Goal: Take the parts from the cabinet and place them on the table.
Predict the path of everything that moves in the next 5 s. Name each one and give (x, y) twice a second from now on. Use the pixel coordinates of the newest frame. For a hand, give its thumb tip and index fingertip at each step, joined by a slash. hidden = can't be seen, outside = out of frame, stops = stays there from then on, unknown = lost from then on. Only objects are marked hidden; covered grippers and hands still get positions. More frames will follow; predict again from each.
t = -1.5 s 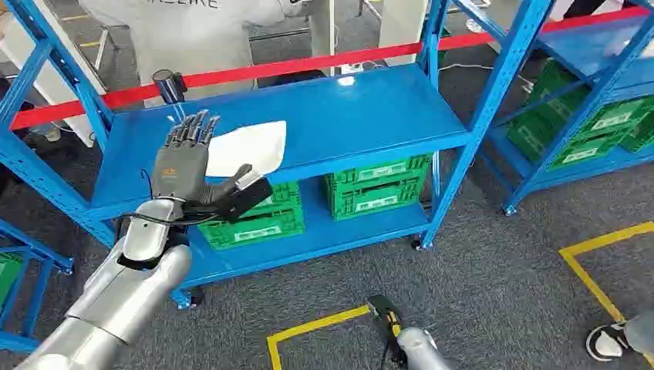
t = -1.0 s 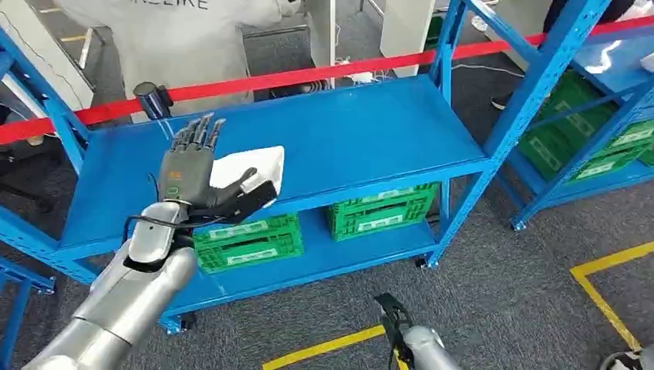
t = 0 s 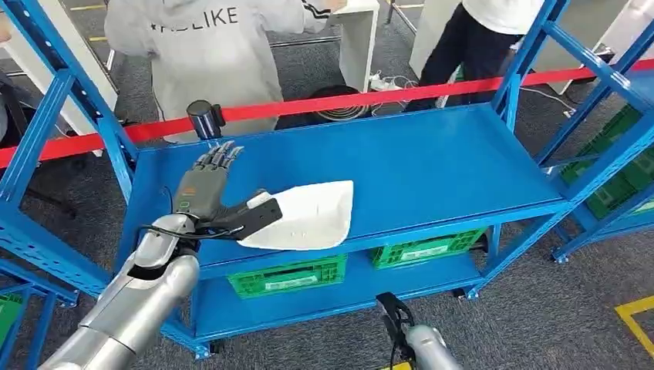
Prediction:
white curved plastic shell: (300, 217) (309, 217) (317, 218) (319, 218) (310, 219) (288, 223) (263, 228) (237, 233) (246, 227) (254, 221) (254, 221)
left robot hand: (264, 191)/(242, 147) (297, 201)/(277, 155) (330, 212)/(313, 163) (343, 222)/(329, 172) (349, 230)/(336, 178) (350, 234)/(337, 182) (347, 230)/(331, 179) (342, 223)/(324, 175) (294, 214)/(267, 176) (246, 204)/(209, 177) (247, 206)/(212, 180)
right robot hand: (388, 322)/(398, 312) (387, 322)/(397, 311) (386, 321)/(396, 311) (385, 322)/(394, 311) (384, 322)/(394, 312) (385, 322)/(394, 312) (386, 322)/(395, 312) (387, 322)/(396, 312) (382, 318)/(392, 308) (377, 314)/(387, 304) (377, 313)/(387, 303)

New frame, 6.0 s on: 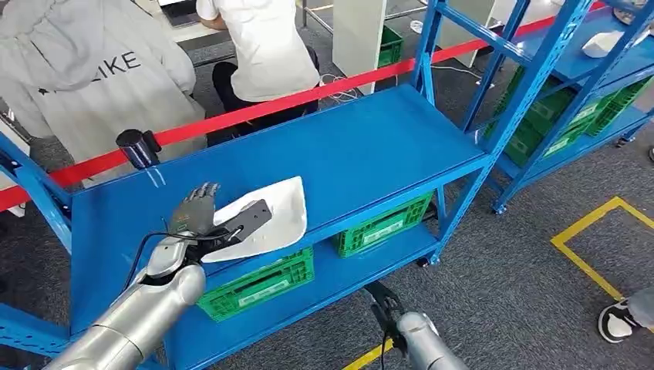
white curved plastic shell: (252, 221) (242, 223) (249, 222) (247, 223) (223, 230) (209, 236) (219, 235) (228, 233) (242, 228) stops

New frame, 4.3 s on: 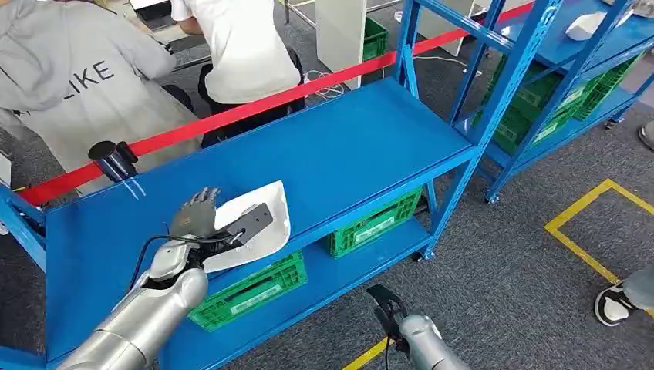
left robot hand: (248, 213)/(218, 189) (245, 215)/(214, 192) (241, 217)/(210, 195) (237, 220)/(206, 197) (233, 224)/(204, 202) (219, 233)/(190, 212) (198, 247)/(170, 229) (193, 247)/(167, 229) (192, 243)/(167, 226) stops

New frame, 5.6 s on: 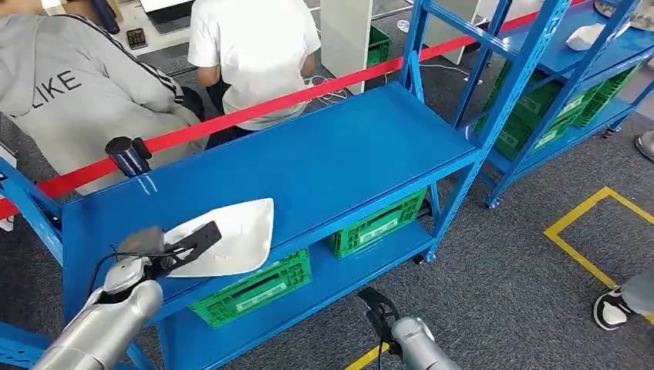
white curved plastic shell: (222, 239) (239, 209) (257, 179) (220, 156) (120, 226) (90, 262) (85, 281) (101, 298) (136, 311) (163, 310) (163, 297)
left robot hand: (187, 242)/(167, 233) (197, 216)/(181, 200) (206, 190)/(196, 167) (186, 167)/(167, 151) (126, 253)/(142, 189) (107, 279)/(131, 194) (102, 282)/(123, 188) (117, 295)/(136, 205) (155, 301)/(183, 215) (196, 293)/(235, 211) (208, 279)/(253, 195)
right robot hand: (372, 317)/(382, 307) (375, 318)/(385, 308) (378, 320)/(389, 309) (387, 326)/(397, 316) (390, 330)/(400, 319) (392, 328)/(402, 318) (391, 327)/(402, 317) (393, 328)/(403, 318) stops

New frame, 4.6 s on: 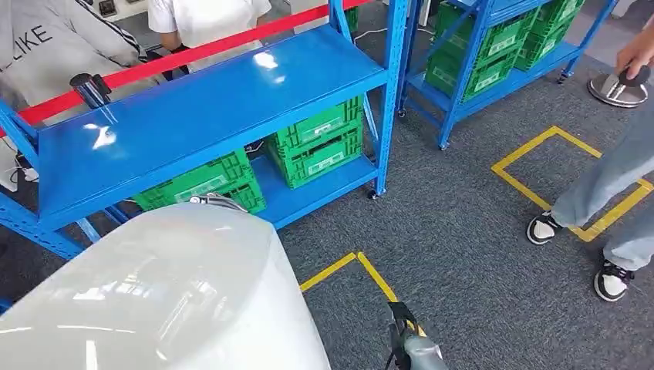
white curved plastic shell: (169, 309) (161, 294) (159, 309) (166, 309) (173, 311) (173, 312) (180, 314) (182, 312) (173, 312) (163, 314) (169, 316)
left robot hand: (204, 291)/(245, 210) (209, 276)/(255, 191) (179, 291)/(208, 217) (186, 292)/(215, 217) (191, 292)/(220, 218) (188, 293)/(214, 218) (192, 294)/(219, 219) (195, 291)/(223, 215) (189, 292)/(219, 216) (180, 294)/(213, 217) (186, 296)/(216, 219)

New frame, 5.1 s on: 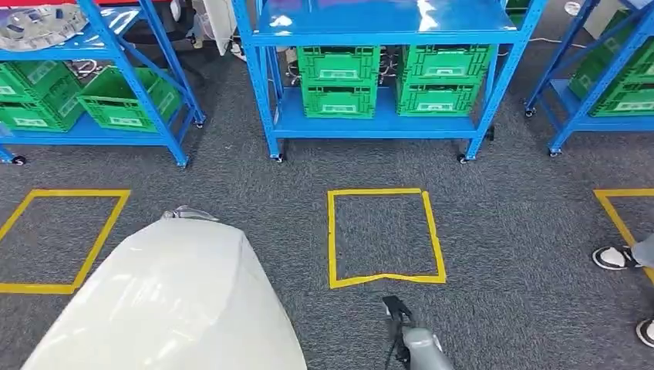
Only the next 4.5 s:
white curved plastic shell: (172, 317) (172, 315) (183, 317) (188, 320) (182, 323) (182, 322) (185, 323) (184, 325) (201, 316) (216, 311)
left robot hand: (188, 296)/(218, 220) (190, 296)/(221, 219) (201, 298)/(232, 221) (214, 301)/(247, 224) (213, 304)/(249, 228) (215, 304)/(252, 228) (219, 306)/(256, 230) (216, 308)/(252, 232) (222, 301)/(255, 229) (230, 296)/(261, 227)

